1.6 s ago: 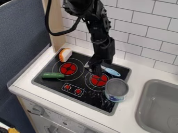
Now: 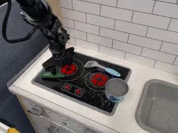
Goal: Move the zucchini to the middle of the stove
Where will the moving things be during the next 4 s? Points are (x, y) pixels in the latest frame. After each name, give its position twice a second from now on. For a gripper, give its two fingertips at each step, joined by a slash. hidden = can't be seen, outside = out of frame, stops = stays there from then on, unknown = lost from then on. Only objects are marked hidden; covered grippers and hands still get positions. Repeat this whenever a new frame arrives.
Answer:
green zucchini: (53, 75) (53, 75) (53, 75) (61, 72) (73, 69) (84, 68) (89, 79) (90, 87) (92, 89)
black robot gripper: (54, 74)/(70, 66) (53, 80)/(66, 69) (53, 82)/(63, 72) (60, 78)/(68, 71) (70, 73)/(78, 70) (80, 71)/(88, 71) (84, 82)/(93, 83) (85, 91)/(93, 92) (85, 93)/(100, 96)

